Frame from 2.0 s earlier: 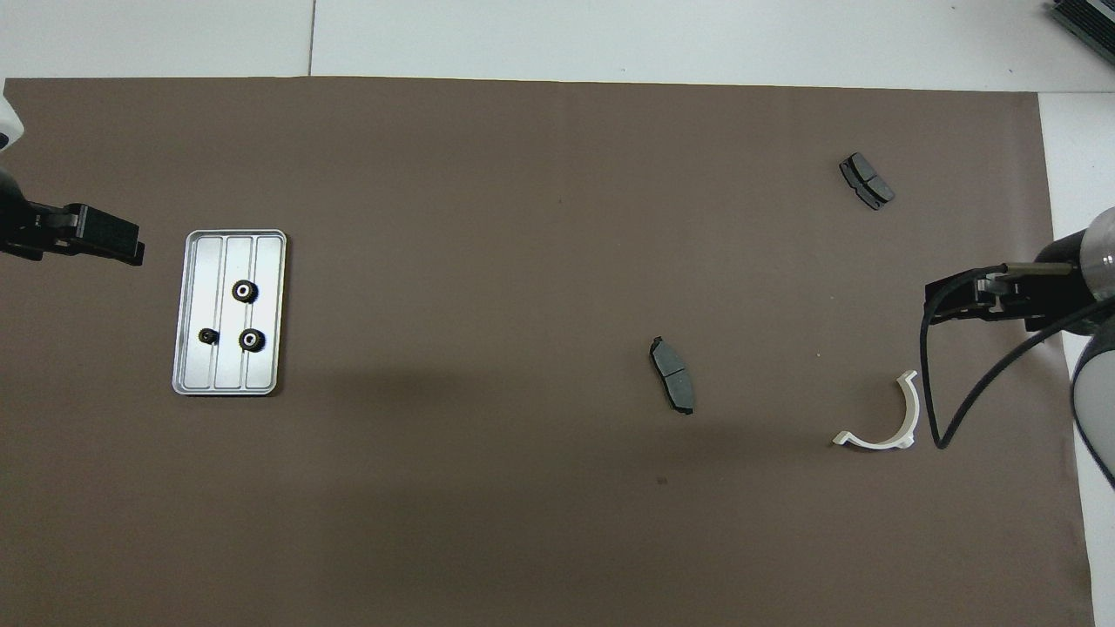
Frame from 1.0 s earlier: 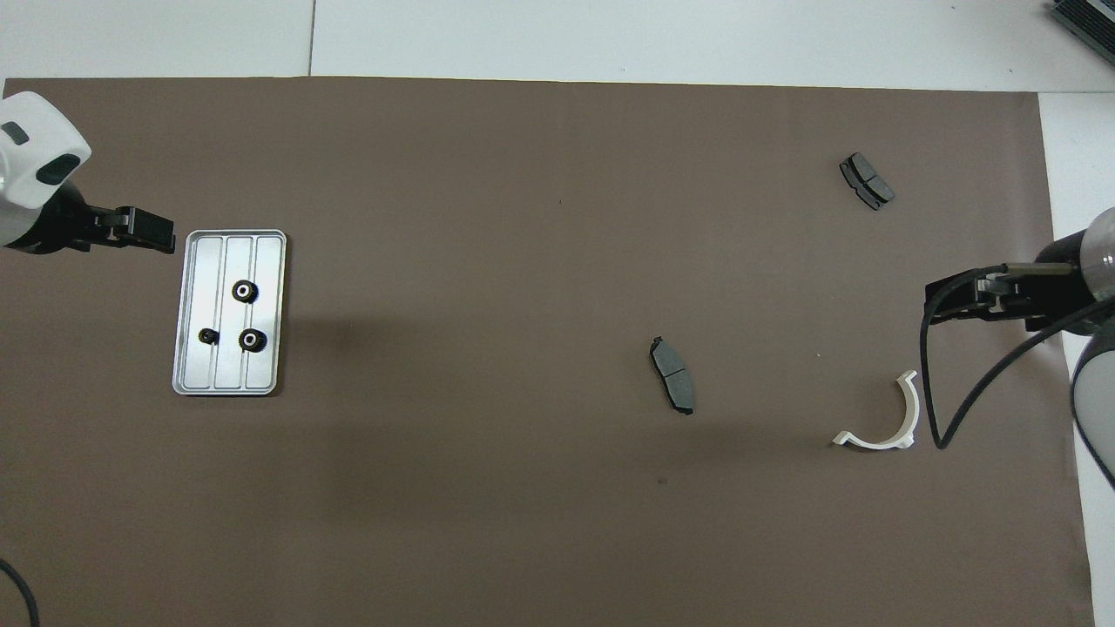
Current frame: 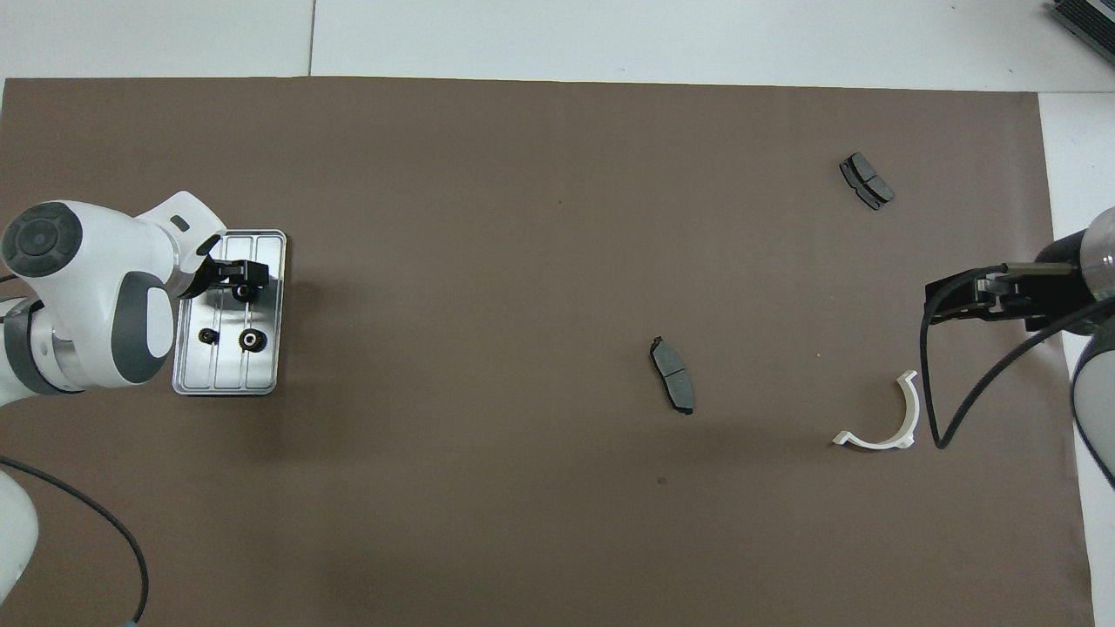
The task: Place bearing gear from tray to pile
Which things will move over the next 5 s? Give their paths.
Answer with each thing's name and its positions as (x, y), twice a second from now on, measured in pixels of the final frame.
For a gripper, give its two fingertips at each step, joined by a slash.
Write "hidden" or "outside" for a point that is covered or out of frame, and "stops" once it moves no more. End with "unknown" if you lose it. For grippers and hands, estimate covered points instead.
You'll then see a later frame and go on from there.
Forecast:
black bearing gear: (246, 291) (246, 291) (246, 291) (244, 286) (344, 262) (514, 307) hidden (521, 336) stops
robot's left gripper: (256, 275)/(195, 277) (260, 280)/(207, 282) (246, 287)/(217, 288) (244, 291)/(220, 292) (333, 253)/(309, 259) (511, 315)/(488, 321) (541, 322)/(505, 330) (467, 259)/(404, 276) (287, 254)/(219, 268) (273, 301)/(213, 318) (266, 326)/(213, 343)
robot's right gripper: (1028, 319)/(933, 313) (1028, 319)/(933, 313) (1028, 319)/(933, 313) (1028, 319)/(933, 313) (1027, 319)/(932, 313) (1027, 319)/(933, 313) (1025, 313)/(930, 307) (975, 300)/(885, 296) (799, 292)/(721, 285) (657, 308)/(590, 299) (582, 318)/(521, 310)

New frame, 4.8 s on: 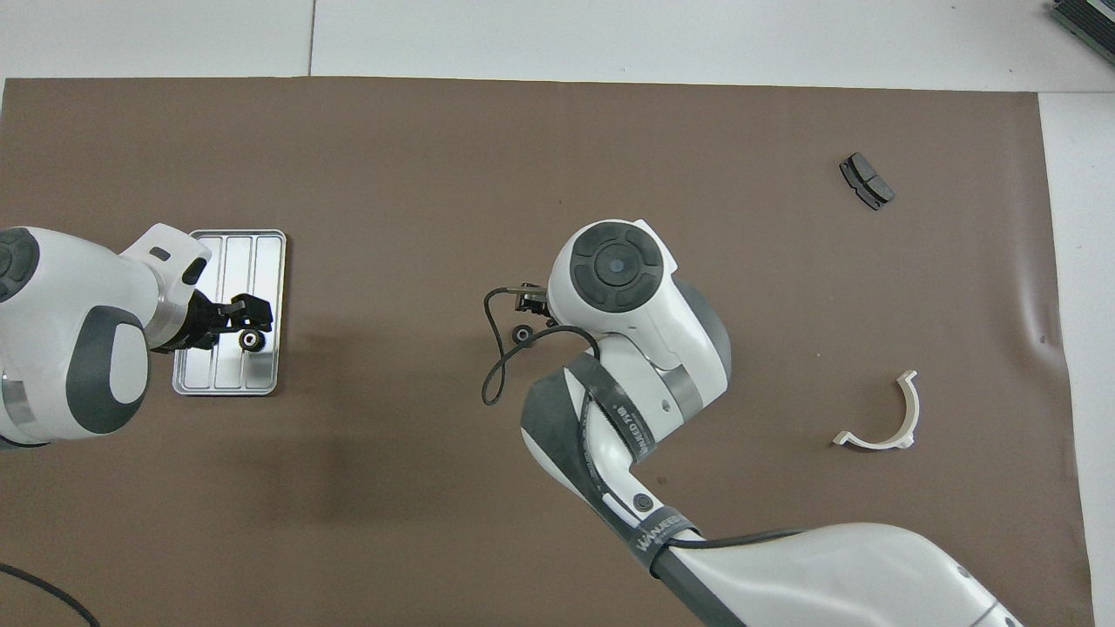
black bearing gear: (251, 340) (251, 340) (251, 340) (251, 340) (251, 340) (251, 310) (378, 284) hidden hidden hidden (542, 336)
robot's left gripper: (263, 321)/(207, 338) (269, 332)/(221, 347) (267, 335)/(229, 348) (267, 336)/(235, 347) (262, 336)/(240, 343) (259, 317)/(236, 324) (381, 291)/(358, 300) (534, 316)/(511, 324) (555, 332)/(530, 340) (507, 274)/(449, 297) (271, 246)/(205, 262)
robot's right gripper: (609, 316)/(545, 307) (561, 320)/(501, 312) (557, 335)/(498, 329) (551, 333)/(507, 330) (541, 330)/(519, 328) (599, 278)/(576, 276) (725, 259)/(702, 259) (805, 294)/(783, 298) (848, 328)/(827, 334) (853, 329)/(820, 338) (758, 302)/(695, 308)

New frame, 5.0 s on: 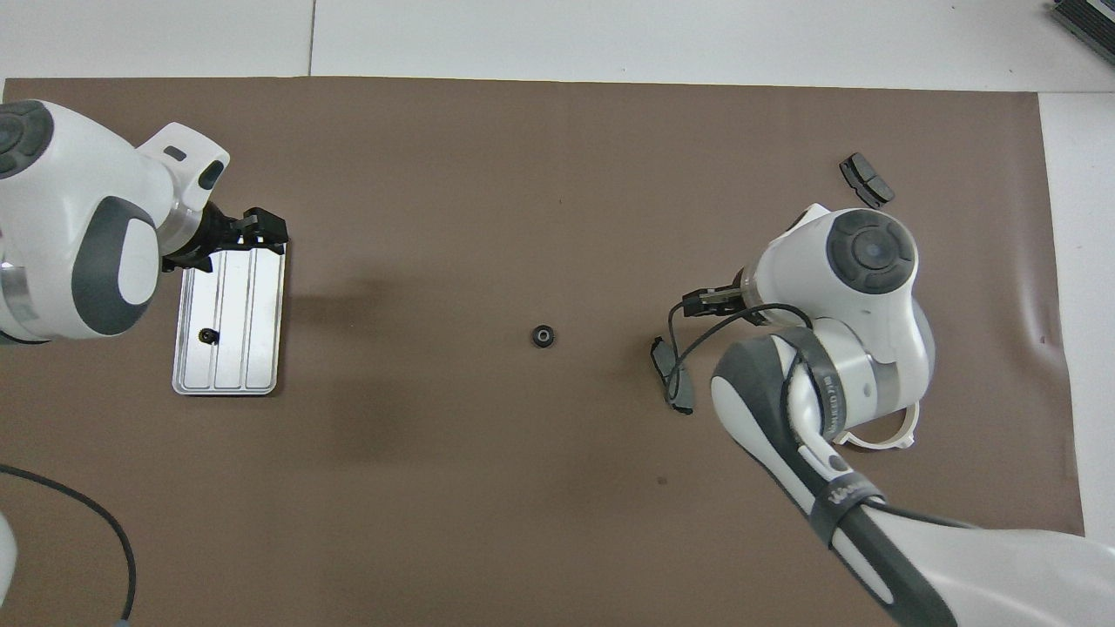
black bearing gear: (542, 336) (542, 336) hidden hidden hidden hidden hidden (761, 361) stops
small black bearing gear: (207, 336) (207, 336) (207, 336) (207, 336) (207, 336) (207, 324) (314, 291) hidden hidden (519, 343) (519, 343)
robot's left gripper: (271, 246)/(205, 262) (222, 300)/(159, 311) (226, 327)/(181, 336) (220, 334)/(184, 342) (217, 339)/(192, 344) (210, 334)/(195, 337) (286, 285)/(271, 289) (477, 325)/(462, 329) (529, 342)/(503, 345) (491, 277)/(424, 291) (273, 224)/(192, 230)
robot's right gripper: (758, 302)/(695, 308) (633, 313)/(571, 312) (580, 328)/(521, 327) (574, 328)/(526, 328) (559, 331)/(537, 331) (562, 325)/(541, 325) (685, 308)/(662, 308) (755, 346)/(732, 347) (781, 355)/(747, 357) (779, 333)/(717, 336) (681, 323)/(617, 323)

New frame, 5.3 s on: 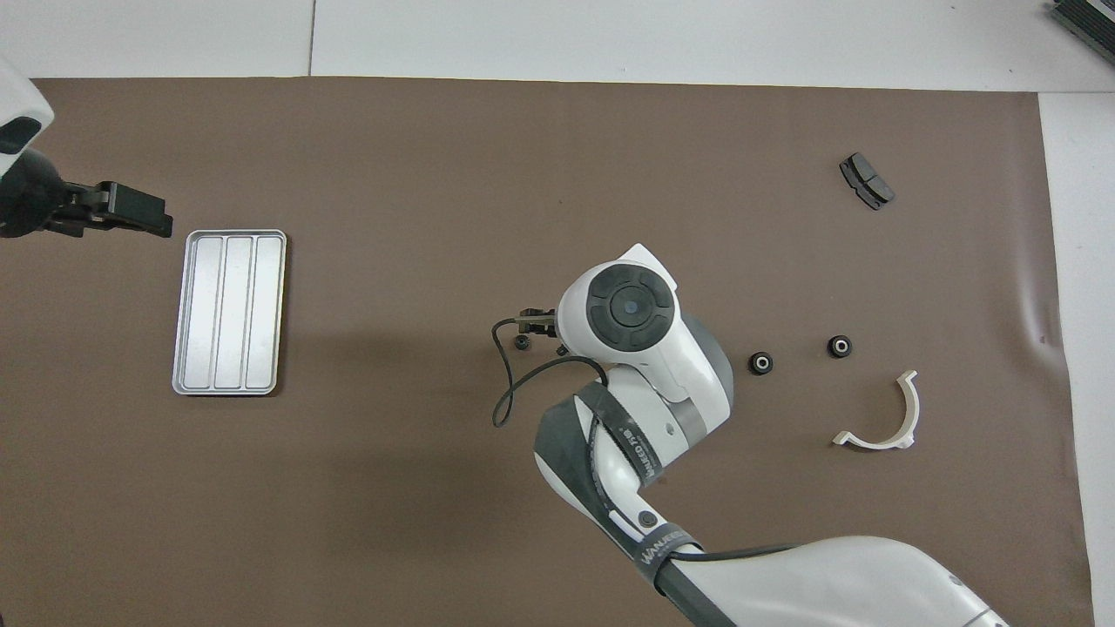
small black bearing gear: (519, 343) hidden hidden hidden hidden hidden (770, 261) stops
robot's left gripper: (158, 224)/(74, 225) (125, 278)/(35, 275) (181, 309)/(91, 312) (119, 327)/(27, 329) (118, 298)/(25, 299) (108, 268)/(12, 269) (124, 221)/(29, 221) (111, 235)/(14, 236) (135, 229)/(45, 231) stops
robot's right gripper: (608, 328)/(545, 325) (564, 332)/(505, 330) (550, 340)/(505, 339) (533, 340)/(518, 340) (582, 296)/(567, 295) (729, 263)/(714, 264) (781, 261)/(763, 261) (806, 244)/(746, 244) (866, 234)/(793, 231) (938, 255)/(850, 248) (1008, 290)/(911, 283)

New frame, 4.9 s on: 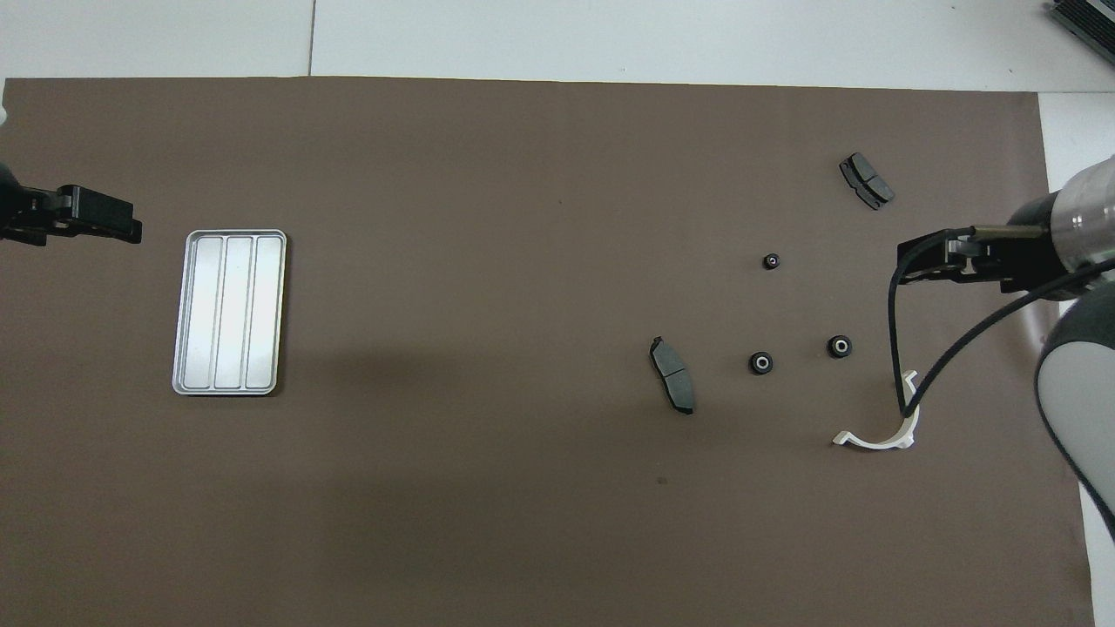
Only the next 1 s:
robot's right gripper: (1004, 282)/(908, 275) (1000, 304)/(904, 297) (1002, 305)/(906, 297)

